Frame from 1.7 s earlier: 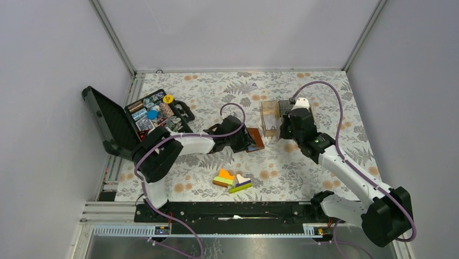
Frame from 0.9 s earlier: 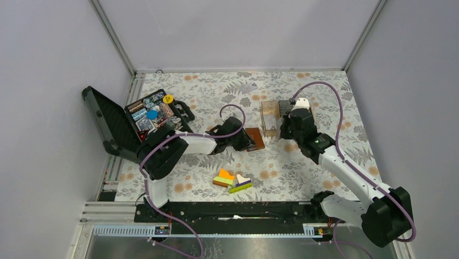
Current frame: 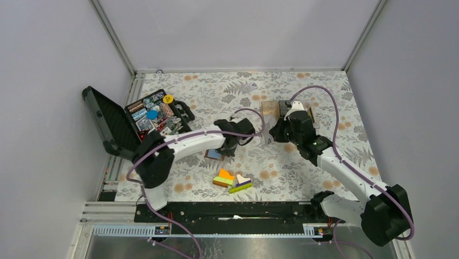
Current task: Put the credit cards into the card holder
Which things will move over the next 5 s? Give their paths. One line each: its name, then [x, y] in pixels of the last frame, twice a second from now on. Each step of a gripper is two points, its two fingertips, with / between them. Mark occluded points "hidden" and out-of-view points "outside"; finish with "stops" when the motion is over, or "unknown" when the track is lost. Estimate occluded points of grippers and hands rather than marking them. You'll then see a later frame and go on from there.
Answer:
brown card holder with blue sleeves: [215, 153] [226, 158] [235, 159] [236, 157] [235, 156] [232, 154] [228, 152] [224, 151] [221, 150] [220, 149] [227, 148]
silver credit card: [268, 136] [272, 139] [272, 142] [263, 143] [254, 144] [253, 143] [257, 140] [260, 138] [260, 138] [260, 139] [253, 145]
robot's left gripper: [222, 153]/[223, 153] [234, 159]/[242, 164] [236, 162]/[250, 166] [239, 160]/[252, 163] [238, 160]/[250, 162] [231, 148]/[246, 153] [216, 143]/[233, 149] [217, 145]/[230, 150] [221, 146]/[225, 148] [223, 146]/[223, 147] [227, 145]/[228, 145]
robot's right gripper: [270, 131]/[270, 131] [275, 134]/[275, 134] [277, 136]/[277, 136] [264, 138]/[264, 138] [251, 142]/[251, 142] [257, 137]/[257, 137] [262, 134]/[262, 134] [264, 135]/[264, 135] [264, 135]/[264, 135] [264, 135]/[264, 135] [262, 139]/[262, 139]

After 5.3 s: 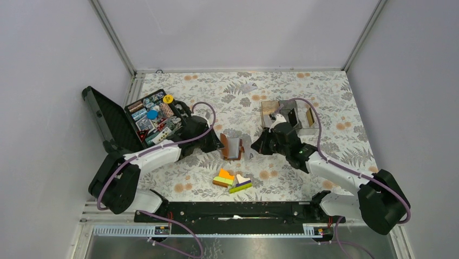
brown card holder with blue sleeves: [232, 147] [229, 147] [227, 147] [228, 148] [230, 149] [235, 147] [237, 145] [239, 141] [244, 138] [249, 135] [252, 133]
silver credit card: [248, 149] [245, 149] [242, 149] [238, 149] [234, 150] [236, 149] [239, 146] [242, 144] hidden hidden hidden
robot's left gripper: [223, 147]/[223, 147] [218, 148]/[218, 148] [216, 150]/[217, 150] [216, 151]/[220, 150] [215, 151]/[226, 147] [217, 151]/[225, 146] [217, 145]/[228, 142] [220, 136]/[231, 134] [221, 141]/[232, 136] [227, 138]/[238, 133] [234, 134]/[243, 129]
robot's right gripper: [252, 145]/[252, 145] [247, 147]/[247, 147] [244, 145]/[244, 145] [237, 146]/[237, 146] [236, 147]/[236, 147] [237, 147]/[237, 147] [239, 144]/[239, 144] [243, 137]/[243, 137] [246, 131]/[246, 131] [253, 130]/[253, 130] [261, 128]/[261, 128]

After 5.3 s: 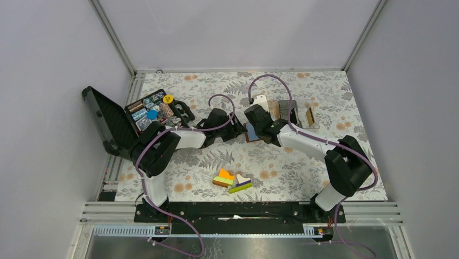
brown card holder with blue sleeves: [255, 132] [256, 132] [257, 132] [257, 132] [257, 132] [256, 133] [250, 136] [238, 143] [217, 155] [197, 161] [205, 162]
robot's left gripper: [237, 135]/[246, 130] [242, 133]/[251, 127] [248, 131]/[254, 127] [250, 128]/[255, 123] [256, 122]/[260, 118] [262, 121]/[263, 121] [250, 127]/[250, 127] [225, 133]/[226, 133] [210, 146]/[210, 146] [196, 148]/[197, 148] [222, 159]/[223, 159]
robot's right gripper: [263, 125]/[263, 125] [266, 124]/[266, 124] [267, 126]/[267, 126] [267, 126]/[267, 126] [267, 126]/[267, 126] [267, 129]/[267, 129] [262, 135]/[262, 135] [263, 138]/[263, 138] [263, 141]/[263, 141] [261, 144]/[261, 144] [259, 146]/[259, 146]

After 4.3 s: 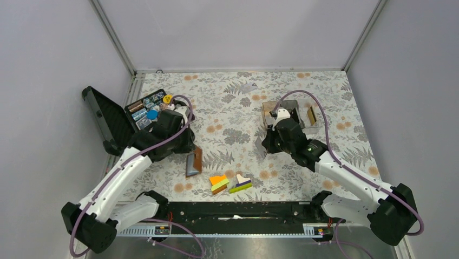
brown card holder with blue sleeves: [194, 161] [201, 162] [210, 162] [215, 160] [217, 160] [218, 160] [218, 160] [223, 161] [226, 160] stops
silver credit card: [260, 148] [258, 150] [255, 151] [253, 152] [252, 153] [254, 153] [256, 153] [251, 155] [242, 156] [232, 157] [230, 156]
robot's left gripper: [194, 148]/[194, 148] [213, 155]/[213, 155] [228, 155]/[228, 155] [224, 148]/[237, 149] [208, 146]/[228, 145] [208, 161]/[228, 159] [210, 165]/[224, 165] [216, 166]/[223, 165] [221, 166]/[226, 166] [223, 164]/[228, 163] [217, 160]/[231, 157]
robot's right gripper: [263, 143]/[263, 143] [258, 146]/[258, 146] [258, 146]/[258, 146] [253, 147]/[253, 147] [255, 149]/[255, 149] [258, 150]/[258, 150] [260, 149]/[260, 149] [256, 151]/[256, 151] [241, 150]/[241, 150] [235, 153]/[235, 153] [232, 151]/[232, 151]

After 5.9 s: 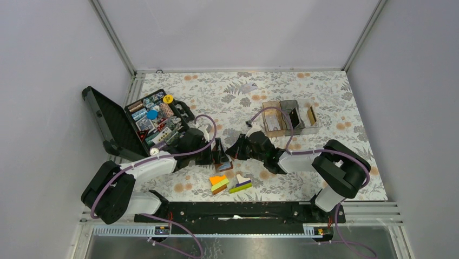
robot's left gripper: [213, 161]/[228, 160] [216, 162]/[224, 161] [218, 164]/[222, 164] [216, 160]/[222, 159] [216, 160]/[219, 159] [216, 159]/[218, 159] [216, 159]/[218, 159] [212, 159]/[220, 158] [204, 158]/[216, 155] [205, 159]/[207, 158] [207, 161]/[208, 160]
robot's right gripper: [226, 151]/[226, 151] [226, 151]/[226, 151] [233, 150]/[233, 150] [235, 152]/[235, 152] [223, 154]/[223, 154] [220, 152]/[220, 152] [225, 156]/[225, 156] [226, 157]/[226, 157] [228, 158]/[228, 158] stops

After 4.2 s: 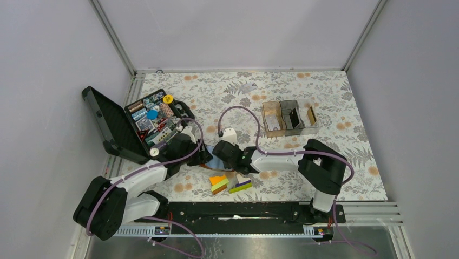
robot's right gripper: [228, 159]/[228, 159] [231, 160]/[231, 160] [226, 161]/[226, 161] [223, 162]/[223, 162] [221, 161]/[221, 161] [218, 159]/[221, 159] [217, 155]/[224, 156] [223, 155]/[225, 155] stops

